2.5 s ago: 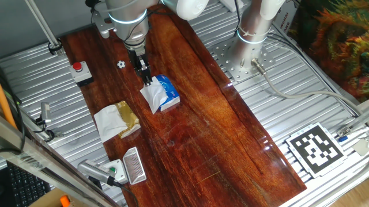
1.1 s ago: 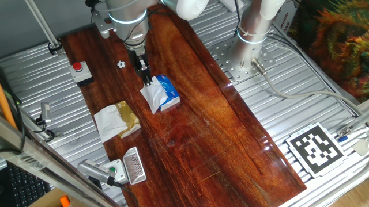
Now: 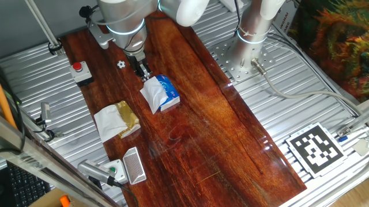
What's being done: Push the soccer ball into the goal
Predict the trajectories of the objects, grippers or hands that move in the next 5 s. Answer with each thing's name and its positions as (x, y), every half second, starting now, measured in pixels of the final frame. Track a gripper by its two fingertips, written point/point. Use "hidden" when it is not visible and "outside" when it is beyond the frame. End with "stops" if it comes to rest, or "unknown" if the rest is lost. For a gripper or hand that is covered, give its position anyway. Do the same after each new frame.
gripper: (144, 80)/(139, 73) (142, 77)/(142, 76) (142, 77)/(142, 77) (142, 76)/(142, 76) (140, 74)/(140, 74) (132, 65)/(132, 65) (118, 64)/(118, 64) (114, 62)/(114, 62) stops

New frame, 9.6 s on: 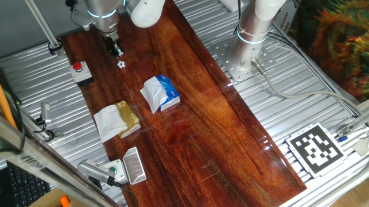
small soccer ball: (121, 64) (121, 64) (121, 64) (121, 64) (121, 64) (122, 67) (123, 72) (123, 73) (125, 71) stops

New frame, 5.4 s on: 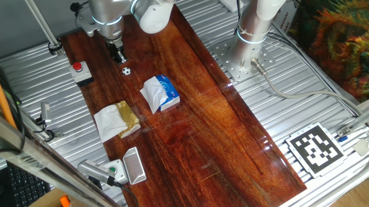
gripper: (118, 64)/(118, 64) (119, 64)/(119, 64) (119, 64)/(119, 64) (119, 64)/(119, 64) (119, 65)/(119, 65) (121, 68)/(121, 68) (121, 70)/(121, 70) (121, 67)/(121, 67) (123, 66)/(123, 66) (123, 66)/(123, 66) (123, 72)/(123, 72)

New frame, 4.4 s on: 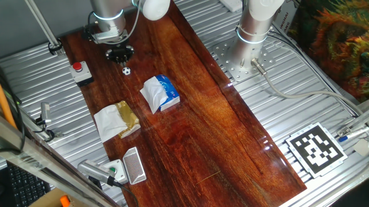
small soccer ball: (126, 71) (127, 72) (128, 72) (130, 70) (130, 71) (130, 69) (130, 70) (130, 70) (131, 71) (132, 70) (135, 68)
gripper: (123, 66)/(123, 66) (123, 71)/(123, 71) (122, 70)/(122, 70) (122, 76)/(122, 76) (121, 70)/(121, 70) (122, 60)/(122, 60) (127, 62)/(127, 62) (127, 67)/(127, 67) stops

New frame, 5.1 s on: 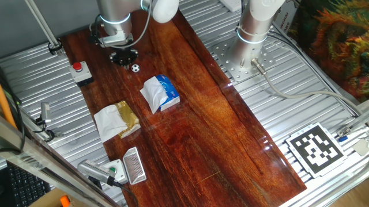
small soccer ball: (135, 68) (135, 69) (134, 70) (134, 72) (133, 74) (134, 74) (134, 75) (134, 76) (139, 83) (135, 90) (133, 97)
gripper: (126, 68)/(126, 68) (125, 61)/(125, 61) (131, 61)/(131, 61) (131, 65)/(131, 65) (128, 72)/(128, 72) (127, 72)/(127, 72) (128, 72)/(128, 72) (130, 72)/(130, 72) (130, 80)/(130, 80) (130, 80)/(130, 80) (129, 86)/(129, 86)

